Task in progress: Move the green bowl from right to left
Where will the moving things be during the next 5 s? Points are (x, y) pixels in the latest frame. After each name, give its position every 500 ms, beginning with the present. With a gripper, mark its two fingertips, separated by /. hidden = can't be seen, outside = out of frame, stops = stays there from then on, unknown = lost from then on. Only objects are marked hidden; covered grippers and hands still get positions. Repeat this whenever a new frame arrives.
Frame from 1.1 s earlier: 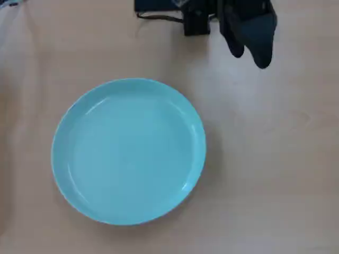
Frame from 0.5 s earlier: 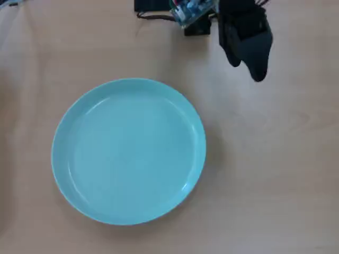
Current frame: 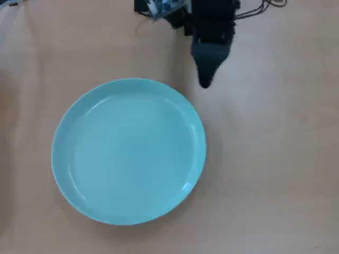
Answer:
shallow turquoise bowl: (129, 151) (129, 151) (129, 151) (129, 151) (129, 151) (129, 152) (129, 153) (137, 161) (168, 172) (217, 170) (266, 168)
black robot gripper: (205, 87)/(203, 68) (159, 73)/(172, 58) (149, 81)/(162, 64) (151, 94)/(158, 76) (149, 103)/(155, 82) (147, 101)/(152, 85) (149, 94)/(151, 87) (157, 100)/(159, 93) (184, 107)/(184, 100) (219, 104)/(218, 97) (255, 101)/(251, 94)

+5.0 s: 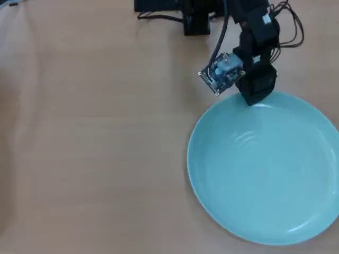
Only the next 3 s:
shallow turquoise bowl: (266, 168) (284, 159) (292, 155) (295, 151) stops
black robot gripper: (255, 101)/(251, 94) (267, 95)/(263, 89) (271, 93)/(266, 86) (275, 92)/(268, 83) (282, 93)/(265, 76) (271, 78)/(250, 62) (254, 62)/(233, 50)

